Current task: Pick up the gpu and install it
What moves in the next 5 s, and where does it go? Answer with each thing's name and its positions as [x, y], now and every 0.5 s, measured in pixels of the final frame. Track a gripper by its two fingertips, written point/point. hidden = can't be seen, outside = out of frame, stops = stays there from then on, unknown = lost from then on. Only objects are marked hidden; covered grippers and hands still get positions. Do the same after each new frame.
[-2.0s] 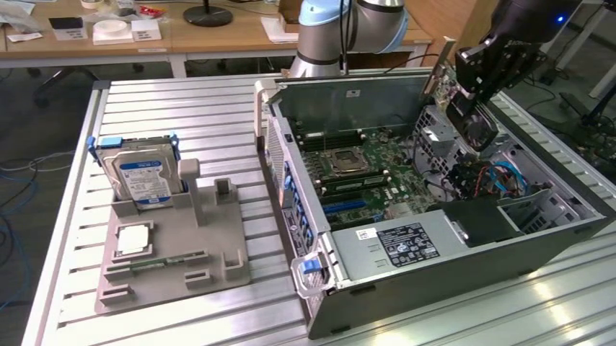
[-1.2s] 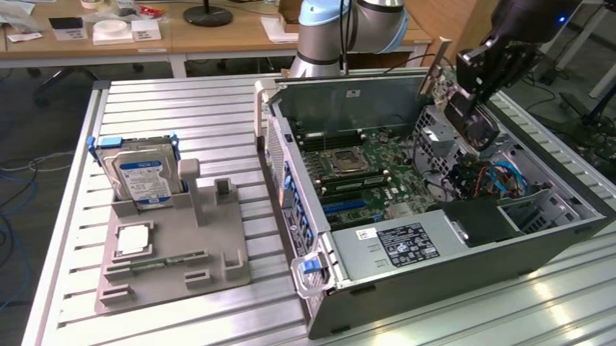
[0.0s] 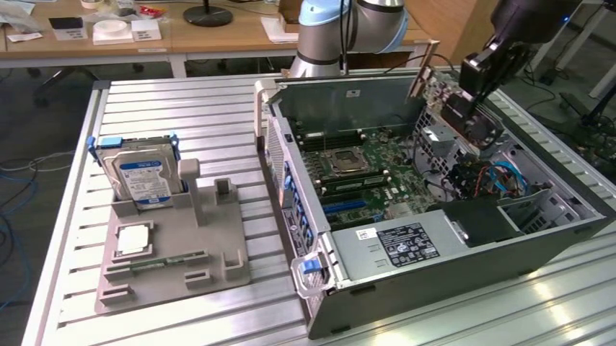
graphics card: [458, 109] [457, 109] [456, 110] [454, 110] [453, 111] [452, 111] [450, 113] [449, 113] stops

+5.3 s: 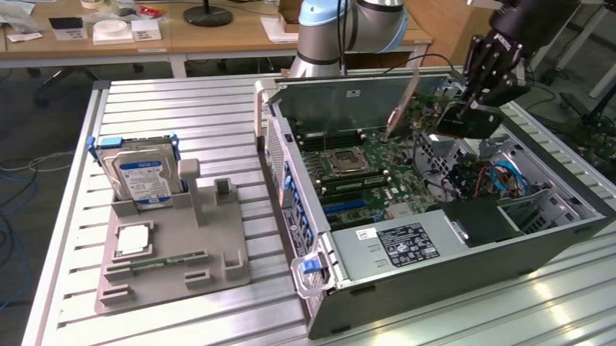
graphics card: [447, 117] [446, 118] [446, 119] [446, 120] [446, 121] [444, 121] [443, 122] [443, 122] [438, 123] [431, 124] [426, 127]
gripper: [461, 111]/[465, 118] [461, 111]/[465, 118] [460, 112]/[465, 119] [459, 113]/[465, 120] [458, 114]/[464, 121] [457, 115]/[463, 122] [455, 116]/[461, 123] [455, 116]/[461, 123] [452, 116]/[457, 123] [443, 117]/[449, 124] [438, 119]/[443, 126]

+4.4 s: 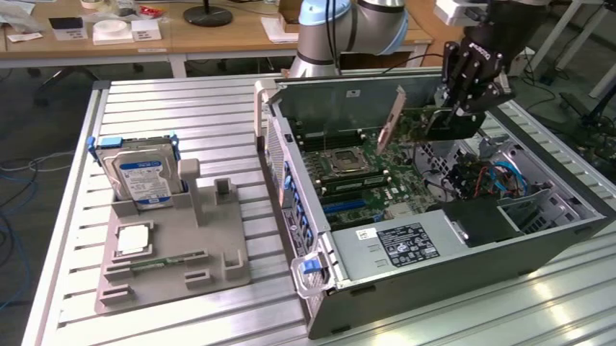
graphics card: [432, 124] [427, 126] [423, 129] [419, 131] [416, 133] [416, 133] [416, 133] [411, 134] [407, 135] [404, 139] [402, 141]
gripper: [445, 117]/[450, 124] [439, 119]/[445, 126] [435, 120]/[440, 127] [431, 122]/[436, 130] [427, 125]/[432, 132] [427, 125]/[432, 132] [427, 124]/[432, 132] [423, 125]/[428, 132] [418, 126]/[423, 134] [415, 131]/[419, 138] [412, 134]/[416, 141]

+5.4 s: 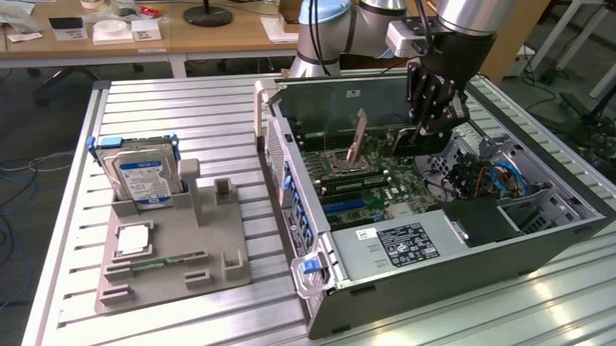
graphics card: [400, 142] [399, 145] [398, 147] [397, 151] [396, 152] [395, 153] [395, 154] [391, 156] [387, 158] [384, 161] [381, 163]
gripper: [412, 134]/[416, 142] [411, 135]/[416, 142] [409, 139]/[413, 146] [407, 143]/[411, 150] [406, 145]/[411, 152] [406, 145]/[411, 152] [405, 145]/[410, 152] [401, 146]/[405, 153] [398, 149]/[402, 156] [395, 152]/[399, 159] [392, 154]/[396, 161]

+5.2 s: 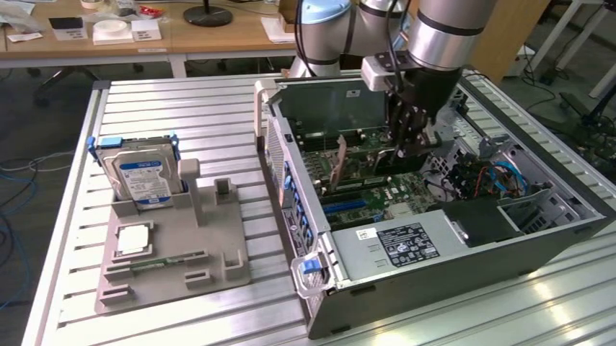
graphics card: [380, 164] [378, 166] [375, 168] [374, 170] [373, 171] [372, 172] [370, 172] [369, 173] [368, 175] [366, 177] [364, 178]
gripper: [391, 155]/[395, 162] [388, 157]/[392, 165] [387, 159]/[391, 167] [385, 162]/[389, 169] [385, 162]/[389, 169] [384, 162]/[388, 170] [381, 163]/[385, 170] [379, 164]/[383, 171] [378, 166]/[382, 173] [378, 168]/[382, 176] [374, 170]/[378, 177]

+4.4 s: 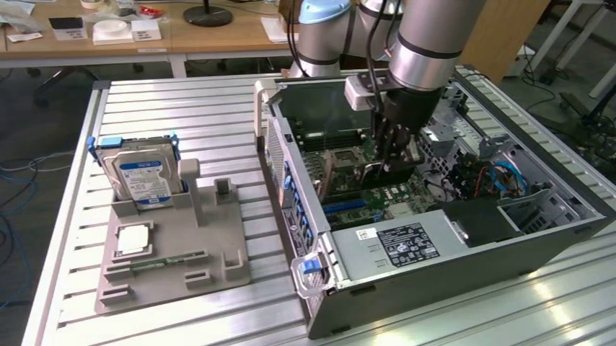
graphics card: [367, 177] [365, 178] [363, 180] [361, 181] [358, 181] [357, 182] [356, 184] stops
gripper: [378, 168]/[382, 175] [375, 169]/[378, 177] [372, 170]/[376, 178] [370, 171]/[374, 178] [368, 171]/[371, 179] [366, 173]/[369, 181] [365, 175]/[369, 182] stops

